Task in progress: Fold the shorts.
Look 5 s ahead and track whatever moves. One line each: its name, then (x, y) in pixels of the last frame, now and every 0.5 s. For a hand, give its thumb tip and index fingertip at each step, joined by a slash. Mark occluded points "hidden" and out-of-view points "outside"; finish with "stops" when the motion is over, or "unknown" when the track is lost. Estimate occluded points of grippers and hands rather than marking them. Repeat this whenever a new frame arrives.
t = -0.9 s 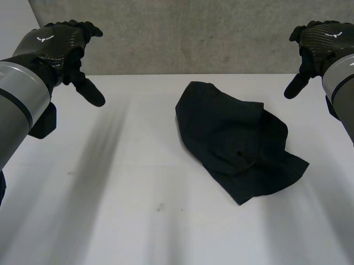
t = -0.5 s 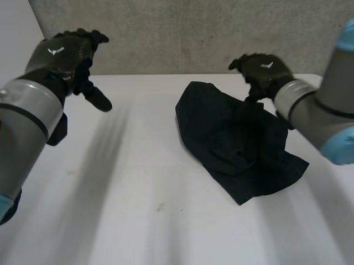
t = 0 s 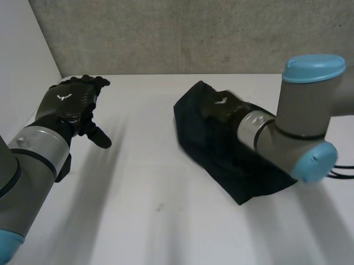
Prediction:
dark shorts: (233, 142) (200, 184) (200, 184) (202, 185) (196, 179) (172, 156) (160, 160) (151, 161) (156, 144) (160, 127) (163, 168)
left robot hand: (107, 145)/(108, 83) (92, 144)/(90, 87) (119, 198)/(123, 141) (143, 239)/(152, 182) (143, 193)/(149, 165) (120, 95)/(124, 70) (129, 139)/(131, 97) (137, 167)/(138, 115) (138, 132)/(145, 95) (138, 97)/(151, 75) (132, 163)/(142, 127)
right robot hand: (213, 138)/(202, 113) (185, 190)/(151, 144) (232, 176)/(204, 138) (272, 166)/(248, 134) (265, 167)/(243, 138) (223, 163)/(211, 136) (225, 171)/(207, 136) (227, 170)/(205, 130) (229, 131)/(209, 97) (231, 92)/(213, 64) (219, 155)/(205, 131)

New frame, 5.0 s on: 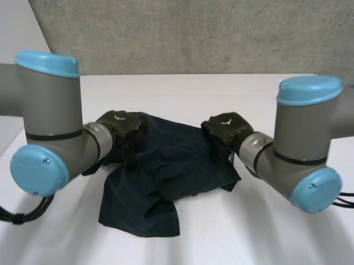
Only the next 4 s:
dark shorts: (163, 168) (161, 168) (164, 168) (166, 167) (175, 96) (166, 80) (172, 126) stops
left robot hand: (132, 163)/(142, 127) (116, 197)/(124, 165) (122, 175)/(130, 149) (129, 154)/(137, 134) (120, 62)/(126, 42) (116, 87)/(122, 58) (115, 177)/(127, 125) (117, 191)/(120, 149) (116, 193)/(119, 150)
right robot hand: (219, 155)/(205, 131) (224, 151)/(211, 127) (231, 150)/(218, 127) (239, 148)/(225, 127) (244, 62)/(233, 40) (246, 89)/(234, 64) (260, 190)/(239, 149) (240, 163)/(221, 131) (227, 151)/(211, 131)

